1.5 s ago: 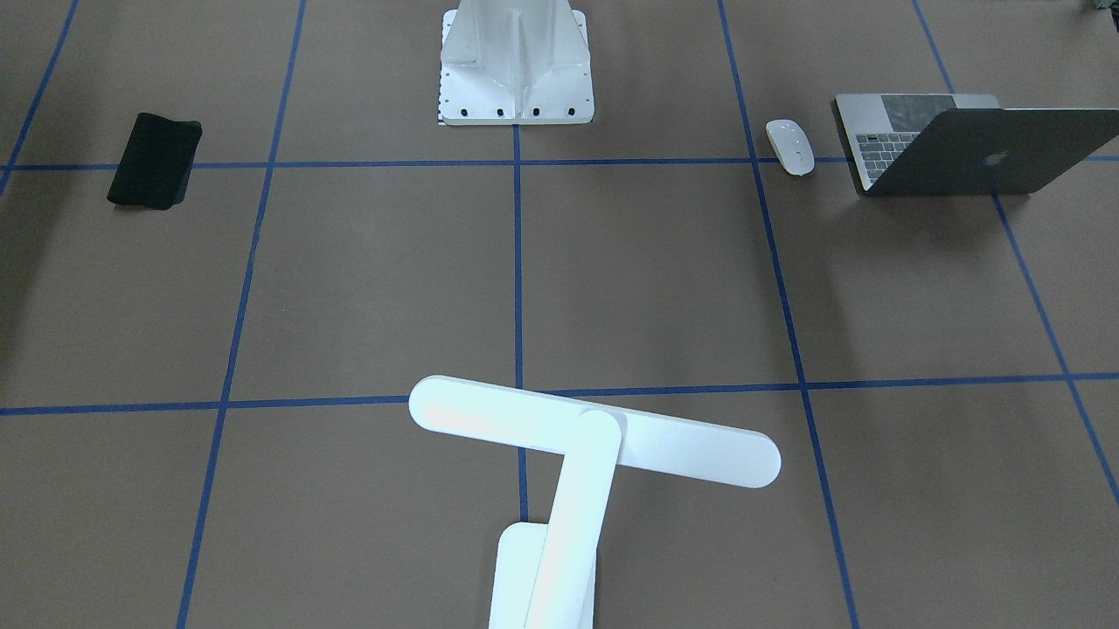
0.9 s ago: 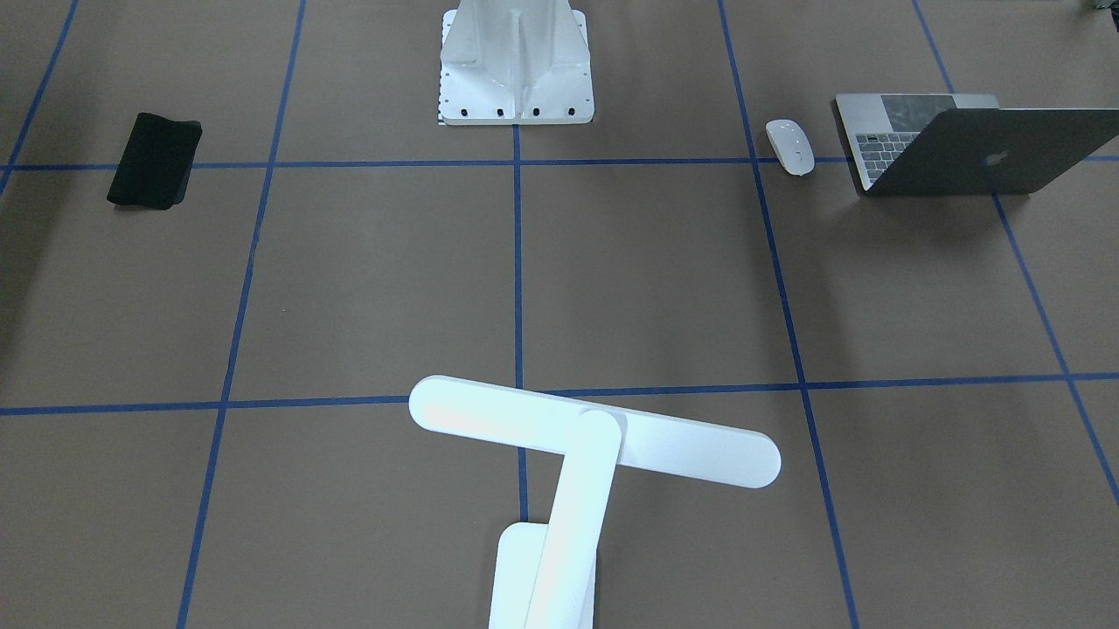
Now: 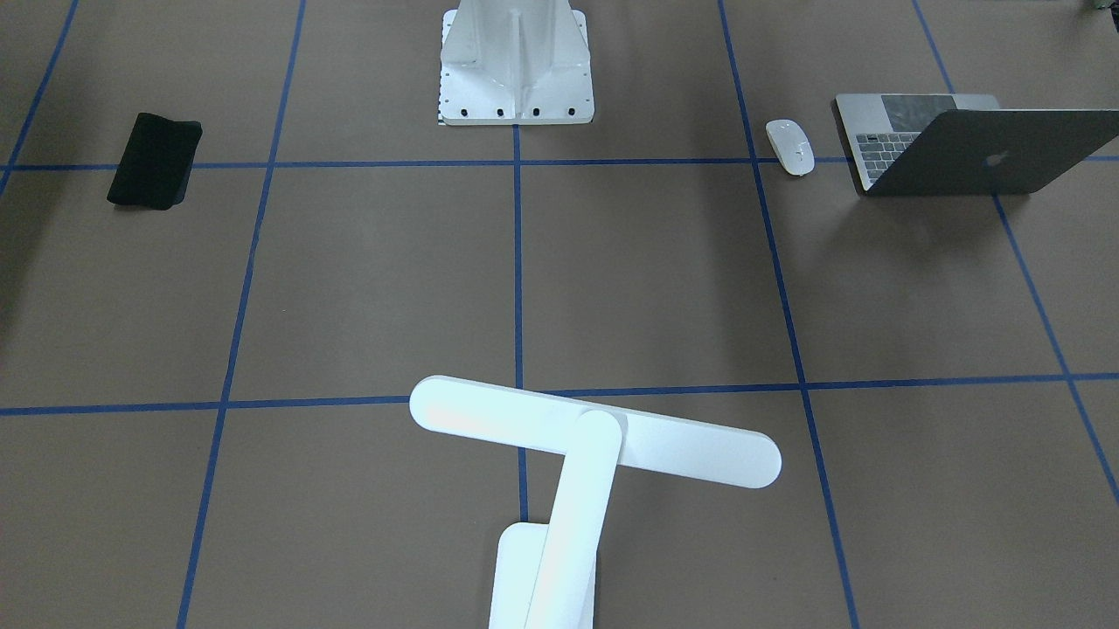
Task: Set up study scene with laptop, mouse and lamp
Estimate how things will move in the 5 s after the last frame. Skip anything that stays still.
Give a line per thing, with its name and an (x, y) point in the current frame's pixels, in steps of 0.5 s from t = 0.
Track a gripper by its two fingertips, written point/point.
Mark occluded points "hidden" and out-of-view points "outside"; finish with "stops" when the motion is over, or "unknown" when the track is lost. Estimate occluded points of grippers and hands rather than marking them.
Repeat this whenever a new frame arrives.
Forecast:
grey laptop: (970, 147) (970, 147) (970, 147) (970, 147) (970, 147) (971, 150) (971, 155) (972, 160) (961, 191) (897, 232) (824, 275)
robot's left gripper: outside outside outside (1116, 100)/outside (1103, 112)/outside (1075, 120)/(1091, 166) (1060, 133)/(1069, 162) (1054, 148)/(1055, 152) (1047, 163)/(1048, 166) (1046, 197)/(1047, 200) (926, 243)/(926, 247)

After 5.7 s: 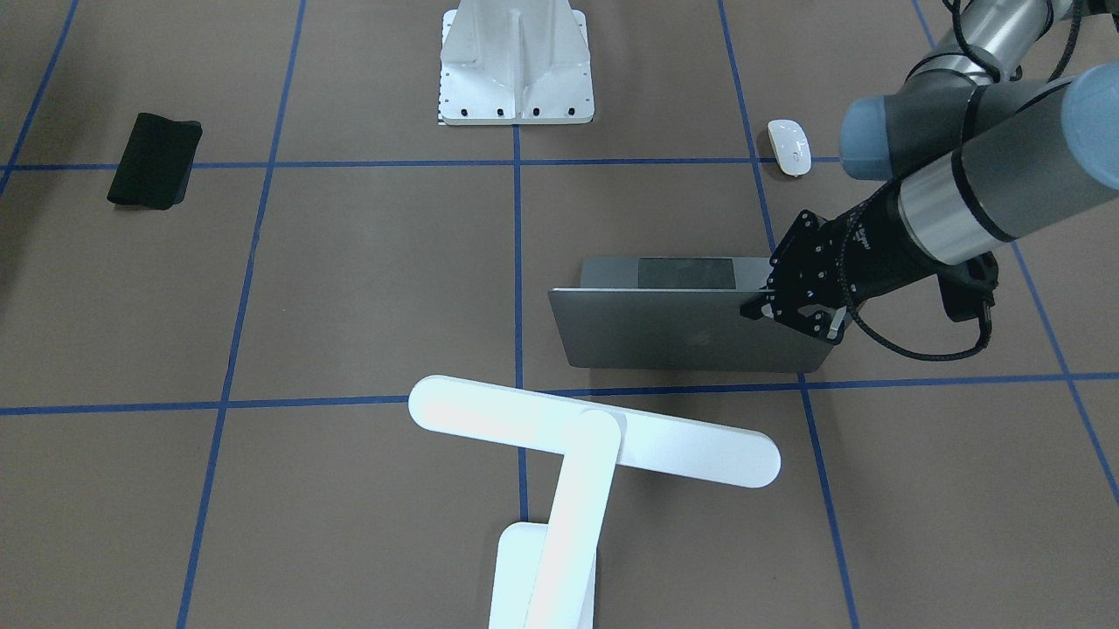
grey laptop: (692, 316) (642, 356) (591, 395) (564, 409) stops
robot's left gripper: (745, 311)/(745, 315) (688, 376)/(688, 380) (641, 406)/(642, 410) (598, 399)/(599, 403) (619, 356)/(621, 389) (756, 329)/(765, 388) (936, 329)/(943, 373) (1057, 326)/(1029, 340) outside/(1080, 280) outside/(1087, 233) outside/(1108, 220)
robot's right gripper: outside outside outside outside outside outside outside outside outside (77, 180)/(37, 184) (125, 162)/(82, 169)

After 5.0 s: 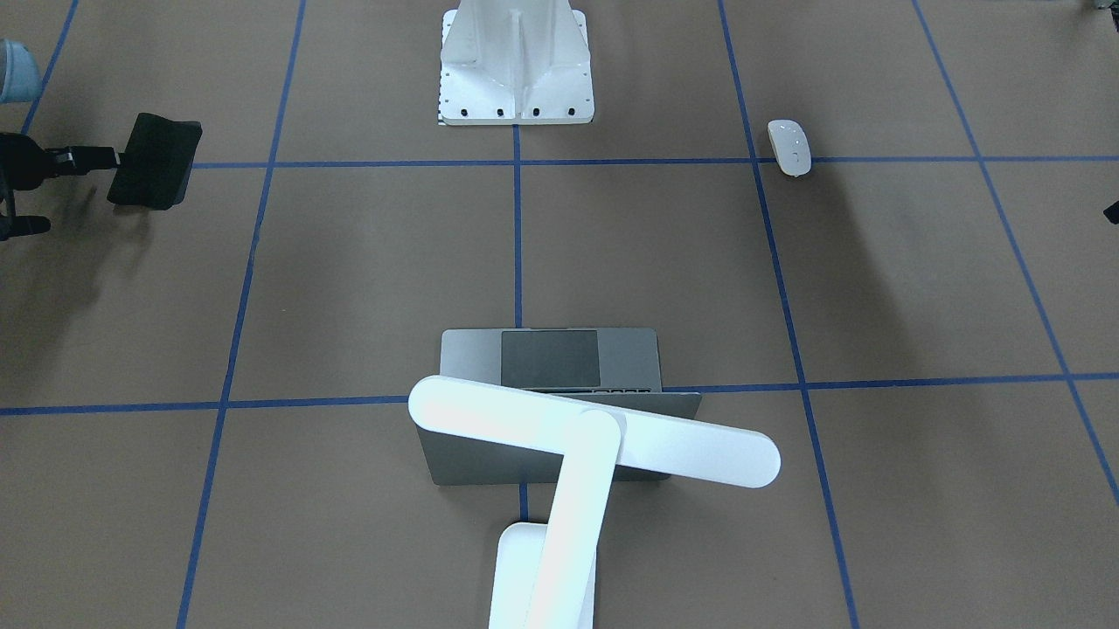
black mouse pad: (154, 161) (154, 161) (164, 162) (167, 172) (155, 207) (153, 249) (150, 290) (176, 309) (232, 306) (290, 318) (322, 336)
robot's left gripper: outside/(1108, 220) outside/(1117, 213) outside outside outside outside outside outside outside stops
robot's right gripper: (127, 161)/(84, 168) (159, 148)/(112, 156) (158, 146)/(131, 150) (147, 152)/(146, 152) (135, 183)/(134, 183) (141, 238)/(140, 238) (154, 266)/(153, 266) (197, 268)/(195, 268) (256, 263)/(254, 263) (284, 264)/(282, 264) (296, 272)/(244, 269)

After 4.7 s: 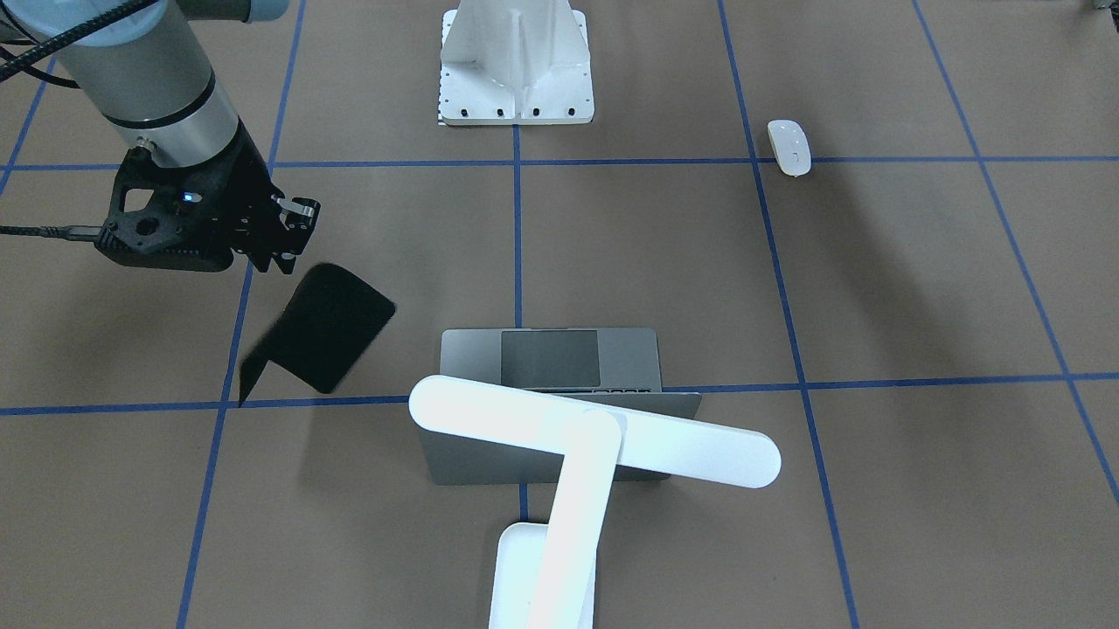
white computer mouse: (790, 147) (790, 147) (790, 147) (790, 147) (790, 147) (790, 147) (790, 146) (787, 144) (774, 146) (688, 183) (603, 219)
black mouse pad: (320, 330) (324, 341) (328, 352) (332, 363) stops
robot's left gripper: outside outside outside (1064, 185)/(1027, 190) (933, 165)/(891, 175) (845, 154)/(799, 162) (812, 143)/(766, 148) (798, 144)/(766, 147) (791, 135)/(760, 137) (724, 172)/(691, 172) (605, 217)/(567, 215)
robot's right gripper: (286, 270)/(268, 269) (300, 271)/(218, 265) (240, 278)/(158, 272) (104, 276)/(13, 280) outside outside outside outside outside outside (12, 255)/outside

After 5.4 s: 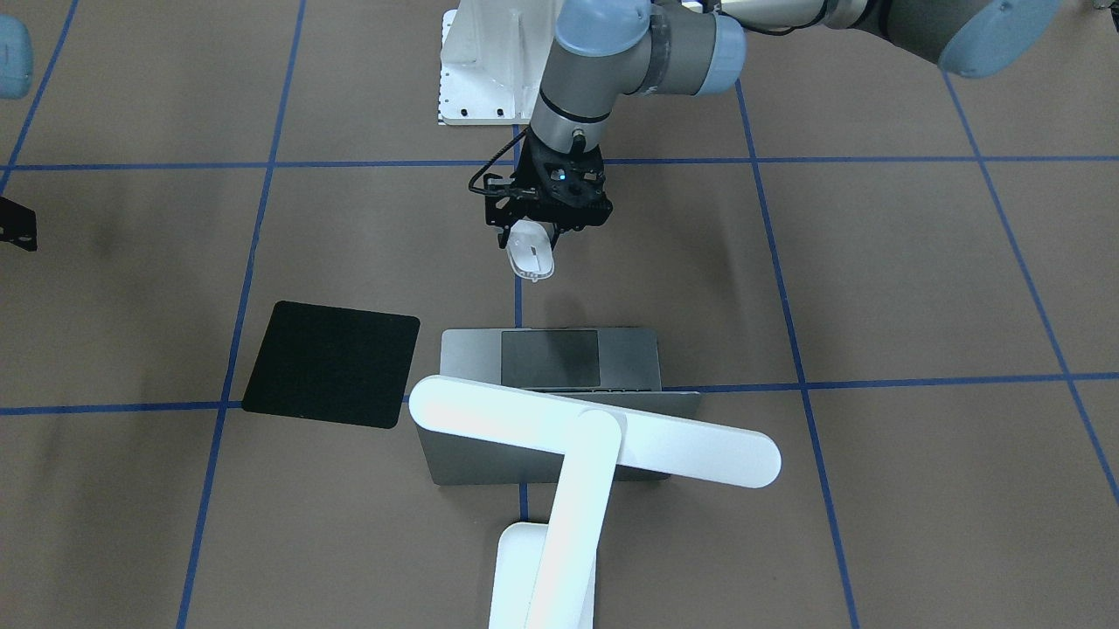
white computer mouse: (530, 250) (460, 271) (391, 291) (357, 305) (352, 312) (350, 327) (348, 342) stops
robot's left gripper: (545, 249)/(503, 246) (464, 276)/(420, 273) (397, 298)/(353, 294) (375, 320)/(330, 317) (374, 320)/(329, 317) (370, 313)/(309, 307) (374, 310)/(298, 298) (584, 297)/(510, 292) (837, 301)/(766, 306) (1106, 304)/(1030, 309) outside
robot's right gripper: (28, 245)/outside (34, 236)/outside (31, 227)/outside (31, 233)/outside (31, 237)/outside (34, 244)/outside (35, 247)/outside (29, 252)/outside outside outside outside

